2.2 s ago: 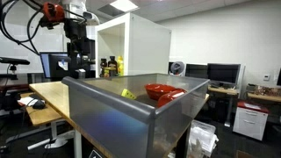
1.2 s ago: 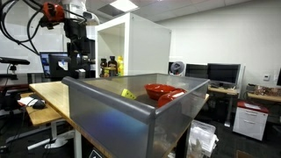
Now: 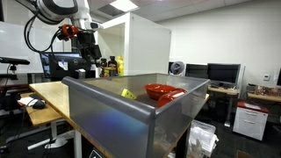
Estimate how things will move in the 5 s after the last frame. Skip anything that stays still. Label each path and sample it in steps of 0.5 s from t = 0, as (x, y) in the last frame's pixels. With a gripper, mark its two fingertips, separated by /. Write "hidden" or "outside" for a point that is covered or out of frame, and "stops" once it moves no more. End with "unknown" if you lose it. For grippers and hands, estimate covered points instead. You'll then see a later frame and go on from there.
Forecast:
gripper: (98, 67)/(90, 67) (103, 63)/(93, 63) (105, 62)/(94, 62) (106, 62)/(94, 63) (109, 64)/(97, 66) (112, 65)/(100, 69) (112, 67)/(100, 72) (113, 64)/(102, 71) (114, 65)/(103, 71) (117, 66)/(106, 73) (116, 70)/(106, 76)

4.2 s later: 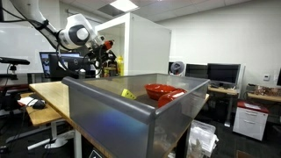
blue can with yellow rim: (110, 74) (110, 74) (110, 74) (110, 74) (107, 74) (103, 74) (100, 74) (98, 74) (97, 74) (96, 72) (97, 66)
gripper: (115, 65)/(105, 72) (117, 67)/(107, 74) (116, 71)/(106, 77) (114, 73)/(108, 77) (112, 74)/(105, 77) (109, 75)/(101, 77) (102, 77)/(93, 78) (99, 77)/(90, 78) (99, 78)/(89, 79) (102, 78)/(91, 79) (104, 76)/(94, 78)

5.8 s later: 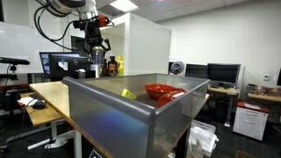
blue can with yellow rim: (98, 56) (97, 44) (97, 33) (97, 24) (99, 17) (102, 11) (110, 9) (116, 10) (118, 12) stops
gripper: (104, 59)/(95, 61) (101, 44)/(92, 45) (100, 32)/(90, 34) (104, 27)/(94, 28) (105, 20)/(96, 21) (108, 13)/(100, 15) (116, 11)/(107, 14) (122, 14)/(114, 17) (124, 15)/(116, 18) (128, 13)/(116, 18) (127, 10)/(115, 16)

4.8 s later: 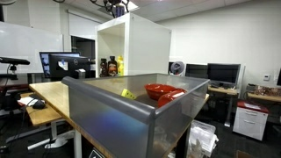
gripper: (128, 13)/(116, 18) (125, 6)/(113, 12) (120, 1)/(107, 7) (103, 1)/(89, 4) (94, 6)/(80, 7) (93, 18)/(80, 20) (92, 30)/(81, 31) (95, 35)/(85, 36) (94, 42)/(85, 44) (96, 57)/(87, 59) (102, 64)/(91, 67)

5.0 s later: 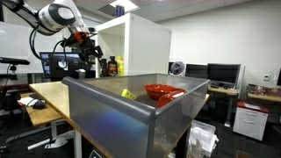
gripper: (102, 64)/(91, 67) (105, 67)/(99, 69) (107, 70)/(107, 70) (108, 75)/(108, 75) (110, 79)/(110, 79) (112, 80)/(112, 80) (114, 81)/(114, 81) (114, 81)/(114, 82) (115, 80)/(115, 80) (116, 79)/(116, 79) (117, 79)/(117, 79)

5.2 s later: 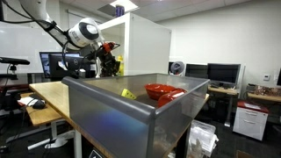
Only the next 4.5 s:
gripper: (118, 79)/(118, 79) (118, 79)/(118, 79) (119, 79)/(118, 79) (119, 79)/(119, 79) (118, 77)/(118, 77) (112, 72)/(112, 72) (108, 71)/(108, 72) (111, 72)/(110, 73) (116, 72)/(111, 74) (120, 71)/(110, 76)

